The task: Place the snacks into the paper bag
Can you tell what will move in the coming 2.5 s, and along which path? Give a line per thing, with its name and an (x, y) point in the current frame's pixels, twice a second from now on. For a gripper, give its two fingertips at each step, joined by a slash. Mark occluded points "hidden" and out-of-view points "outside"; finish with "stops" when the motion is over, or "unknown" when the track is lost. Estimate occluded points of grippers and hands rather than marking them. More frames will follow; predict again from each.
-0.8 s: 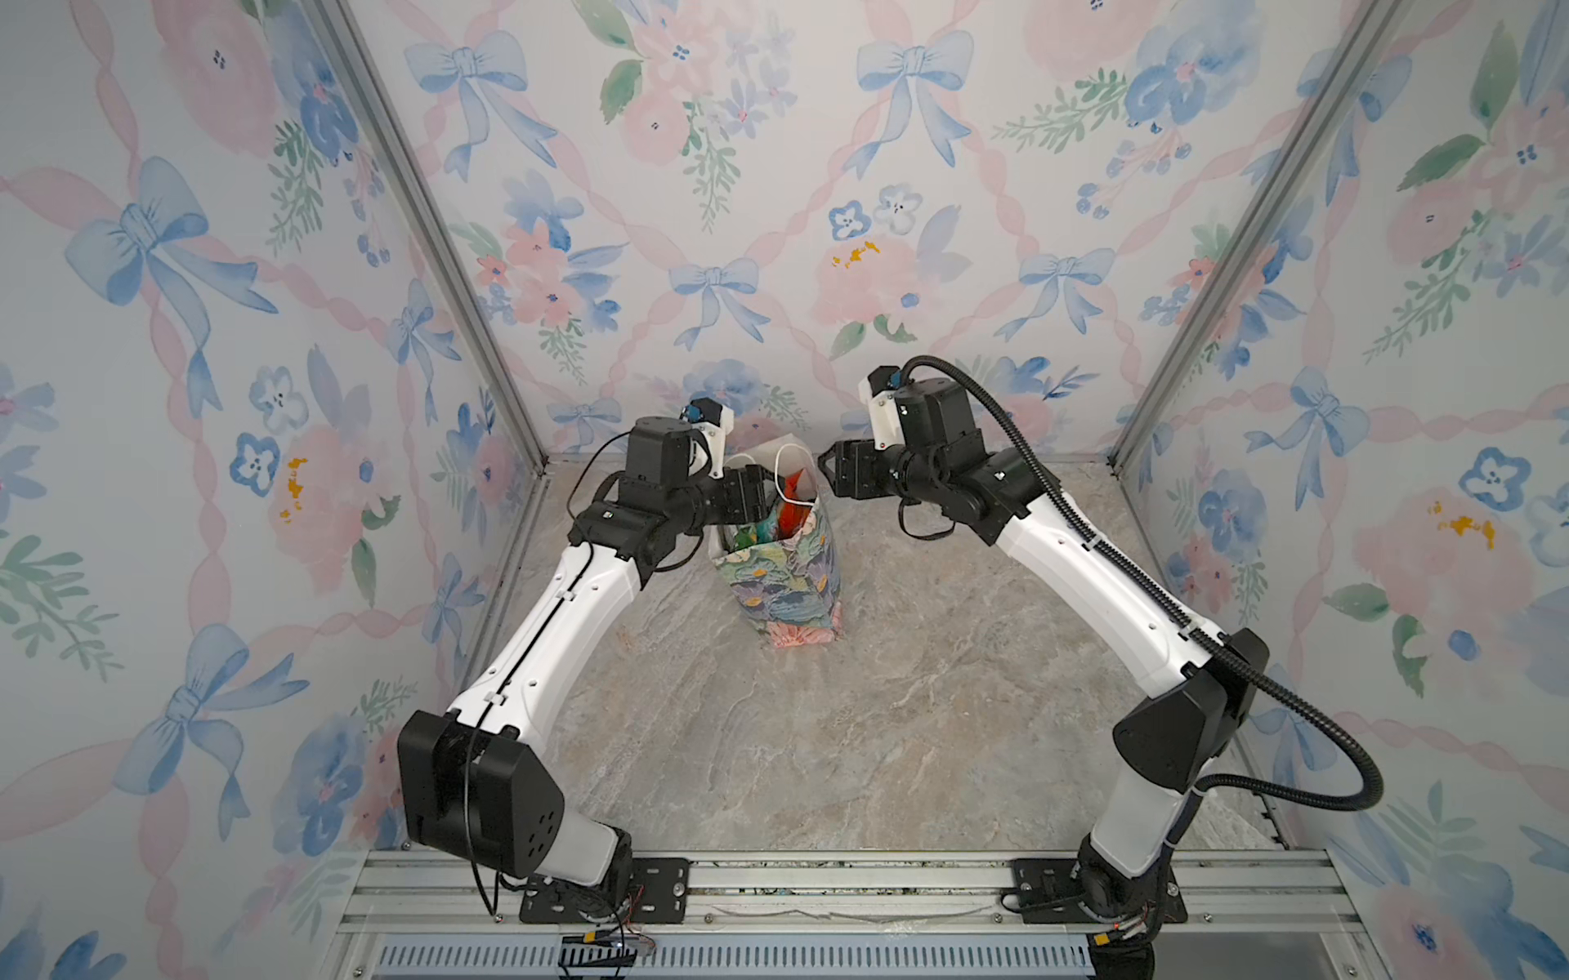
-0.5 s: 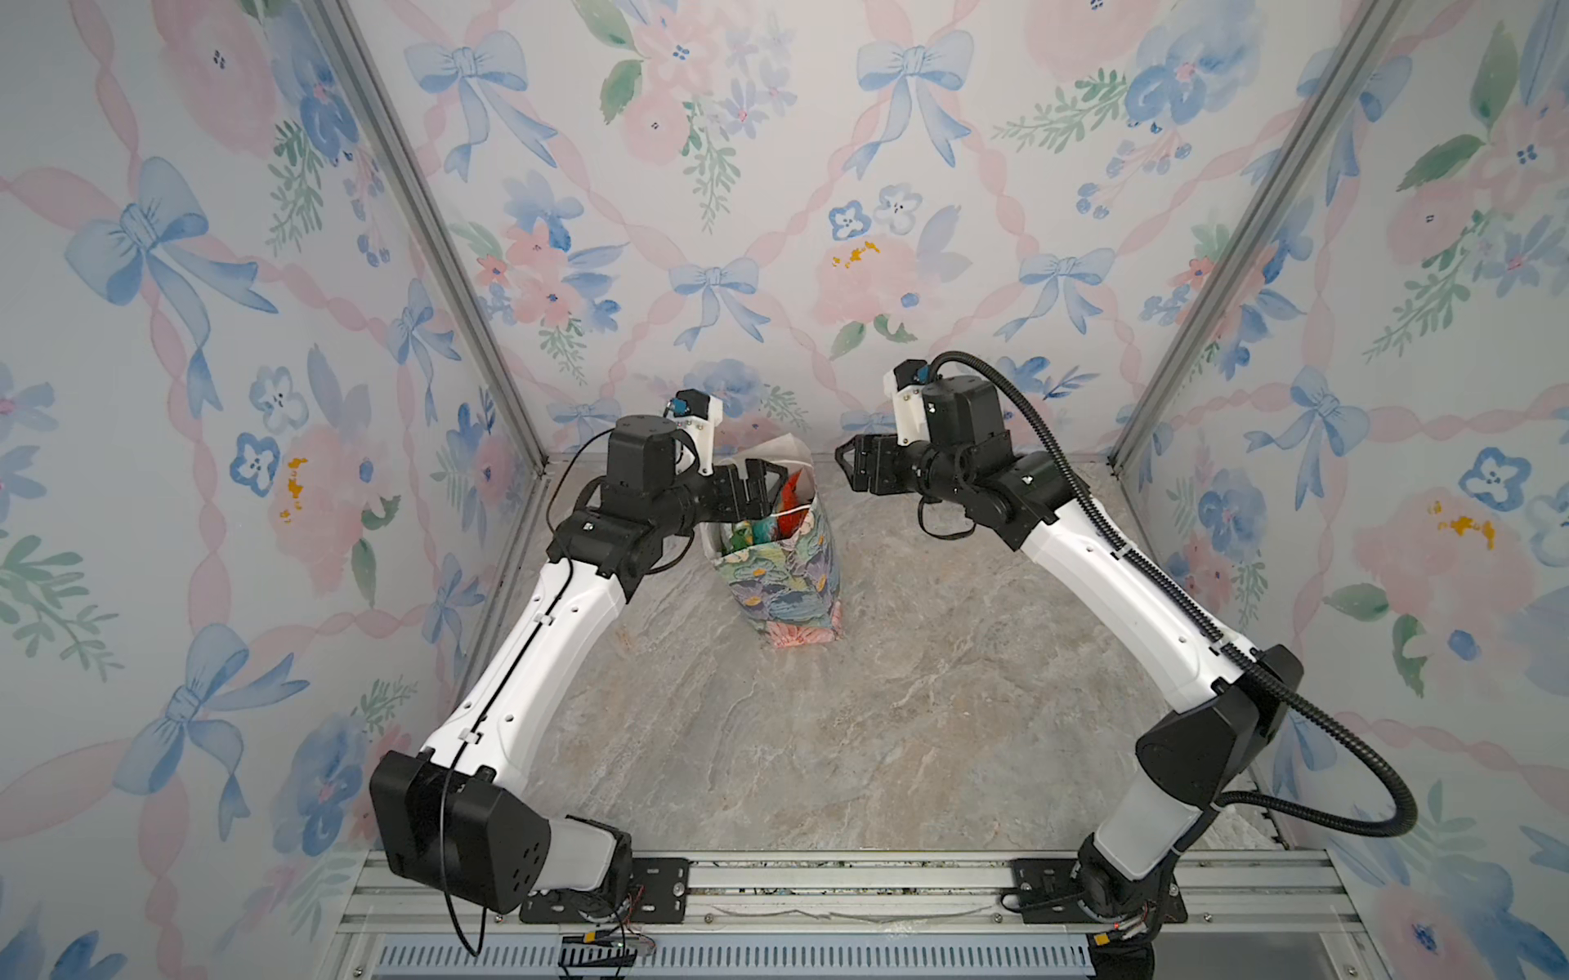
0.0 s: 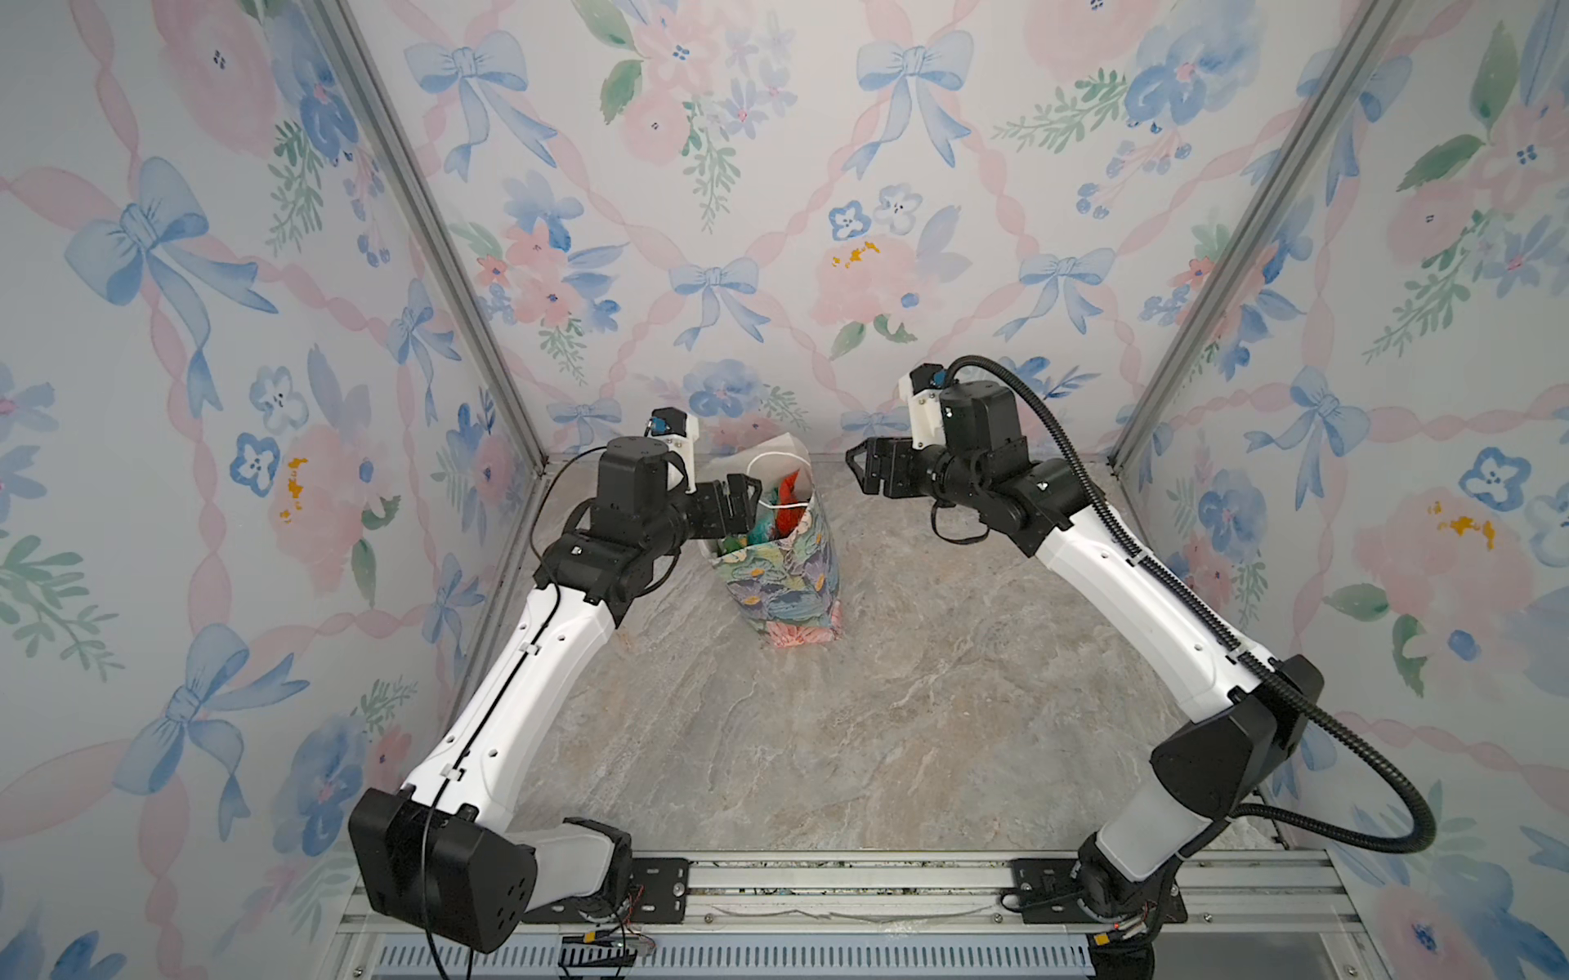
robot's left gripper: (701, 490)/(759, 486) (585, 504)/(660, 499) (573, 604)/(636, 588) (600, 600)/(660, 596) (609, 600)/(667, 598) unknown
robot's right gripper: (850, 455)/(900, 453) (942, 489)/(1003, 487) (1019, 590)/(1085, 592) (1007, 611)/(1068, 611) (1004, 600)/(1065, 600) unknown

